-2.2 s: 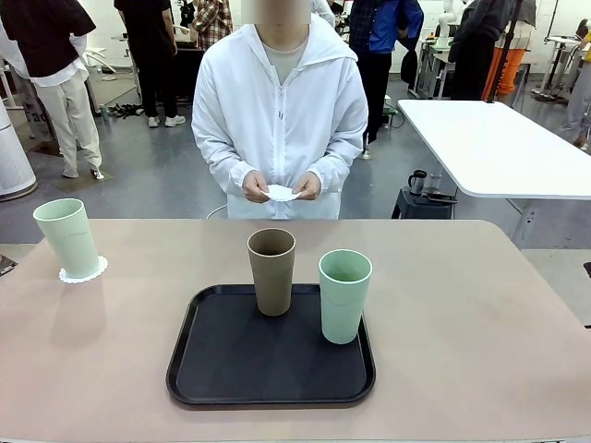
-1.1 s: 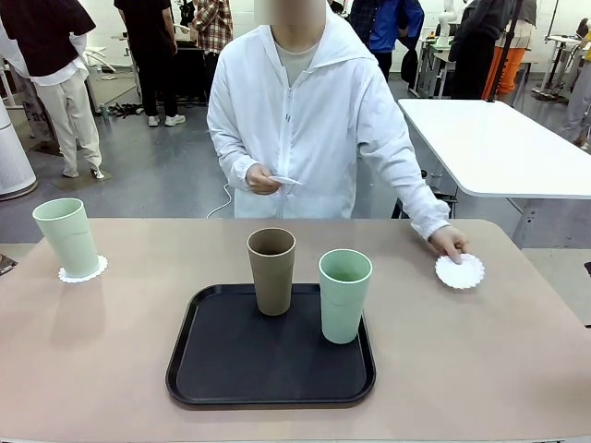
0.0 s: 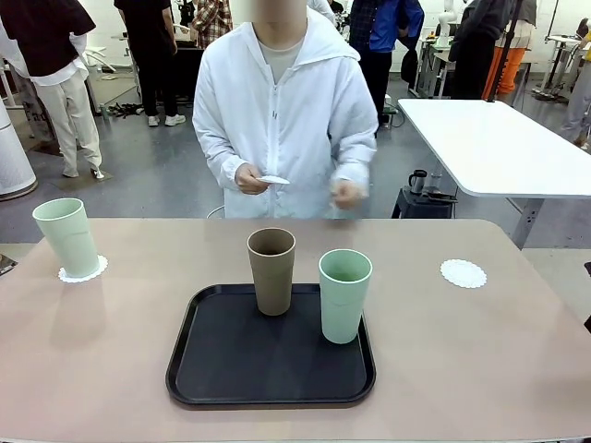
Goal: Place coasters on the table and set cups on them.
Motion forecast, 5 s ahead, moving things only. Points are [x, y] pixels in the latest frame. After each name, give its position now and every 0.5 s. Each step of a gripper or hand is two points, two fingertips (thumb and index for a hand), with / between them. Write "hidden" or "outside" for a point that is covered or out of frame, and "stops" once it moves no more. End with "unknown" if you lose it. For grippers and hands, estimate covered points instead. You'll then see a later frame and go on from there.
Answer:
white paper coaster: [272, 180] [265, 181] [257, 182] [256, 183] [263, 184] [267, 184] [268, 183] stops
hand on the left: [260, 177]/[269, 185] [254, 179]/[261, 186] [247, 181]/[254, 187] [247, 182]/[253, 189] [255, 183]/[260, 190] [259, 184]/[263, 190] [261, 183]/[265, 189] stops
hand on the right: [332, 193]/[333, 201] [305, 189]/[304, 196] [277, 184]/[274, 191] [265, 182]/[261, 189] [272, 183]/[267, 190] [276, 183]/[270, 190] stops
robot's right gripper: [588, 270]/outside [588, 270]/outside [580, 257]/[584, 215] [547, 202]/[533, 190] [522, 168]/[507, 189] [490, 204]/[478, 227] [492, 195]/[480, 219] [443, 210]/[449, 245] [420, 212]/[426, 241] [423, 222]/[432, 250] [420, 223]/[430, 251]

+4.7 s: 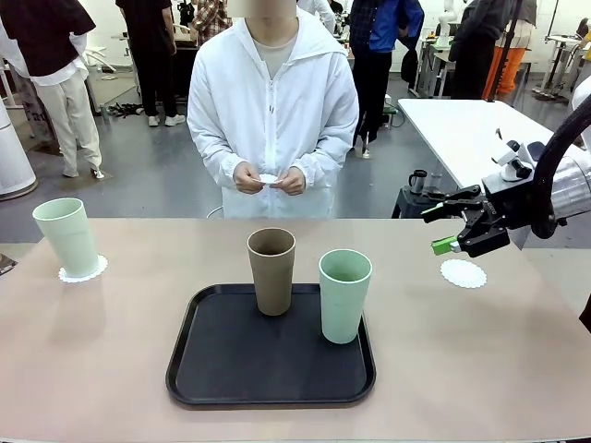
robot's right gripper: [423, 221]/[432, 249] [412, 234]/[426, 263] [394, 241]/[406, 273] [381, 263]/[394, 295] [380, 266]/[393, 297] [378, 265]/[390, 295] [368, 262]/[377, 291] [356, 274]/[365, 304] [352, 283]/[363, 314] [345, 284]/[357, 315] [333, 290]/[345, 321]

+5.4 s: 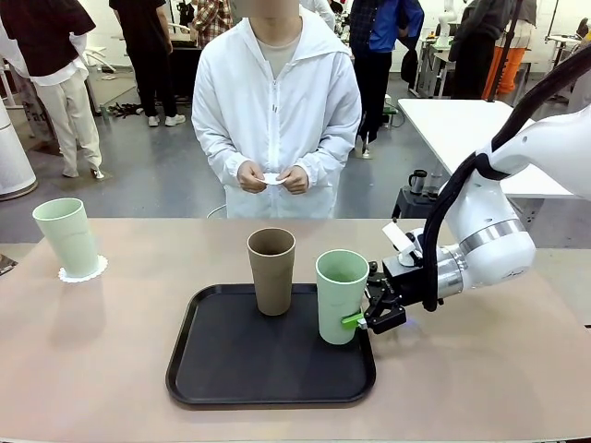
light green cup: [341, 295] [338, 294] [365, 269] [395, 245] [425, 222] [455, 199] [485, 198] [504, 197] [498, 200] [481, 210] [475, 220]
robot's right gripper: [327, 293]/[340, 324] [324, 296]/[335, 323] [349, 275]/[356, 300] [391, 223]/[395, 245] [388, 227]/[392, 249] [436, 206]/[440, 222] [475, 200]/[479, 215] [489, 201]/[492, 216] [489, 202]/[492, 216] [471, 210]/[472, 226] [462, 225]/[463, 241]

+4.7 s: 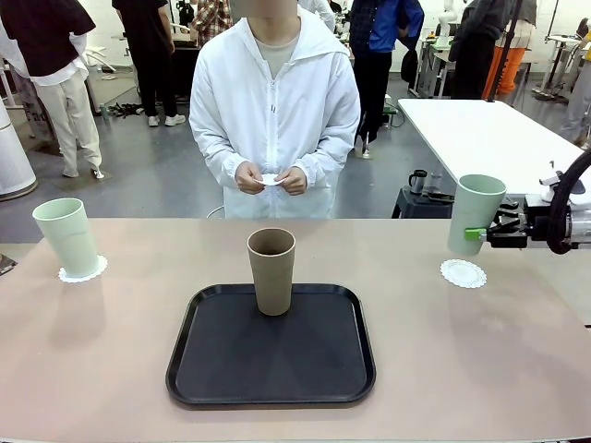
light green cup: [475, 214] [476, 223] [477, 233] [477, 238] [476, 241] stops
robot's right gripper: [463, 217]/[464, 233] [465, 228]/[466, 245] [468, 235]/[470, 251] [462, 240]/[465, 256] [463, 243]/[466, 259] [463, 243]/[466, 259] [462, 244]/[466, 260] [463, 244]/[468, 262] [468, 250]/[473, 269] [477, 255]/[481, 274] [520, 252]/[517, 270]

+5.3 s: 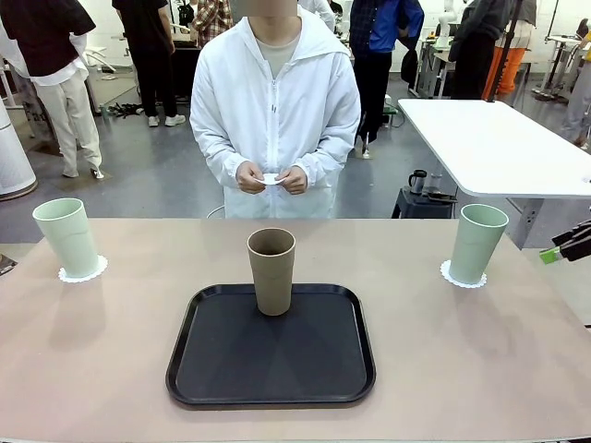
robot's right gripper: [550, 246]/[539, 261] [569, 205]/[544, 214] [580, 184]/[545, 196] outside/[565, 205] outside/[566, 202] outside/[566, 202] outside/[566, 202] [580, 223]/[556, 216] outside outside outside

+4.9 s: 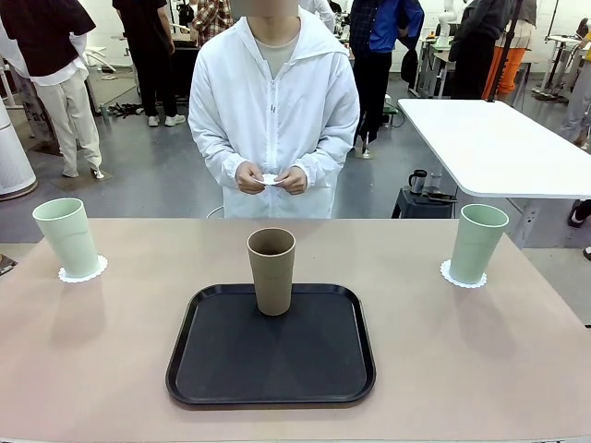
white paper coaster: [269, 179] [279, 183] [287, 210] [294, 237] [299, 253] stops
hand on the left: [263, 178]/[265, 186] [263, 175]/[262, 186] [261, 177]/[262, 187] [260, 180]/[262, 188] [258, 181]/[260, 189] [256, 183]/[258, 189] [254, 184]/[255, 190] [259, 186]/[260, 191] [271, 185]/[272, 189] [277, 190]/[277, 195] [273, 202]/[273, 208]
hand on the right: [274, 180]/[276, 186] [292, 181]/[284, 186] [296, 207]/[297, 211] [301, 233]/[310, 236] [306, 245]/[319, 249] [313, 235]/[321, 242] [319, 225]/[324, 236] [325, 221]/[329, 234] [331, 222]/[335, 234] [337, 223]/[341, 236] [338, 223]/[342, 236]
robot's right gripper: outside outside outside outside outside outside outside outside [557, 182]/[573, 166] [412, 225]/[408, 240] [393, 243]/[394, 266]

